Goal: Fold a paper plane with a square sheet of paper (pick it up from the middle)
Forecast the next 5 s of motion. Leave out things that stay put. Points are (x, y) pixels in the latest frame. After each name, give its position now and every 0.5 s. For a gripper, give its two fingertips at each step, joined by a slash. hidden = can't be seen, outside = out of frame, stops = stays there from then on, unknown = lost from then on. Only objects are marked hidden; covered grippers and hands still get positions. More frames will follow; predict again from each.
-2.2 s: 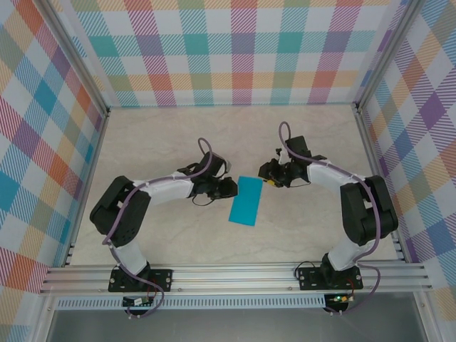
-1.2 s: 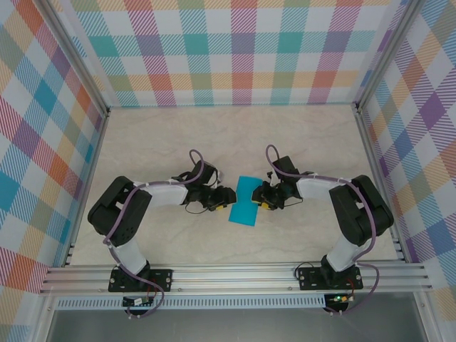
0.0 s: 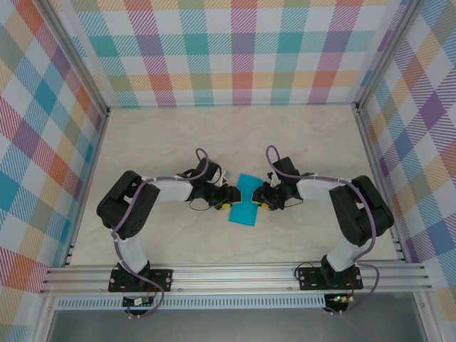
robot's left gripper: (234, 205)/(242, 201) (237, 203)/(241, 202) (238, 202)/(240, 201) (237, 202)/(239, 201) (237, 202)/(239, 201) (237, 202)/(239, 201) (236, 202)/(240, 200) (219, 194)/(232, 189) (224, 195)/(231, 193) (230, 199)/(236, 198) (232, 205)/(238, 203)
robot's right gripper: (253, 202)/(258, 205) (252, 201)/(260, 205) (255, 201)/(268, 203) (235, 223)/(249, 216) (229, 224)/(242, 215) (231, 218)/(239, 213) (236, 214)/(237, 214) (246, 211)/(247, 211) (253, 208)/(253, 208) (253, 206)/(254, 206) (255, 205)/(256, 205)

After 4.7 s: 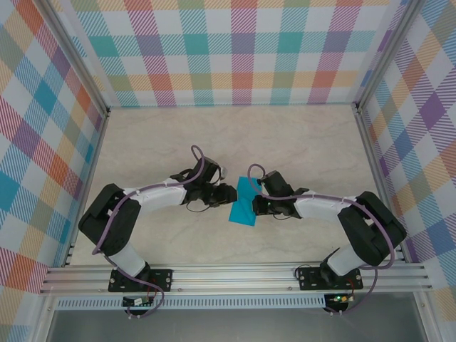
robot's left gripper: (231, 201)/(237, 200) (232, 205)/(238, 204) (235, 204)/(240, 203) (236, 203)/(240, 202) (243, 200)/(245, 199) (244, 202)/(246, 201) (243, 202)/(246, 200) (243, 198)/(247, 196) (244, 198)/(247, 196) (246, 199)/(249, 197) (245, 203)/(248, 202)

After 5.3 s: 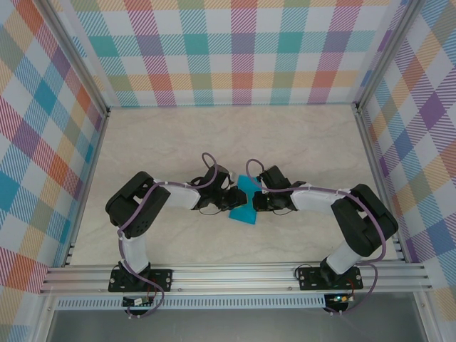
robot's right gripper: (255, 204)/(257, 204) (251, 197)/(253, 197) (245, 210)/(246, 211) (246, 214)/(247, 214) (247, 215)/(248, 216) (247, 220)/(249, 221) (249, 223)/(251, 223) (250, 222)/(251, 223) (252, 223)/(252, 223) (251, 218)/(251, 218) (253, 222)/(253, 222)

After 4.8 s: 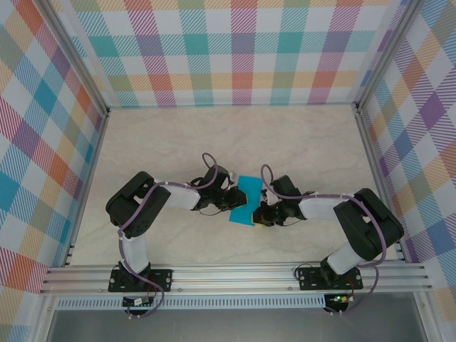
robot's left gripper: (245, 204)/(247, 203) (245, 204)/(247, 203) (245, 204)/(247, 203) (245, 204)/(247, 203) (243, 204)/(245, 203) (242, 203)/(243, 202) (238, 198)/(240, 198) (233, 190)/(236, 189) (243, 200)/(245, 199) stops
robot's right gripper: (252, 222)/(252, 222) (250, 221)/(250, 221) (250, 223)/(250, 223) (247, 218)/(247, 218) (246, 218)/(246, 218) (246, 218)/(246, 218) (246, 218)/(246, 218) (246, 217)/(246, 217) (246, 217)/(246, 217) (242, 206)/(242, 206) (242, 210)/(242, 210)

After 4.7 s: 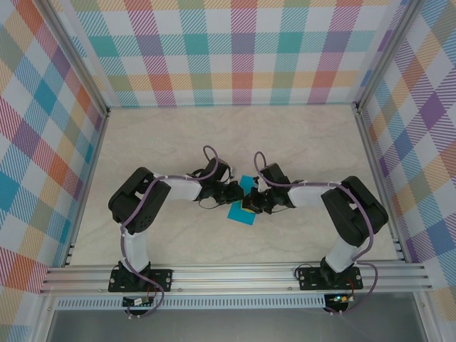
robot's right gripper: (241, 208)/(242, 208) (243, 212)/(244, 212) (247, 219)/(249, 219) (250, 222)/(252, 223) (242, 210)/(244, 211) (243, 213)/(244, 213) (246, 222)/(247, 223) (248, 224)/(249, 225) (253, 217)/(258, 220) (256, 210)/(265, 215) (253, 209)/(263, 215)

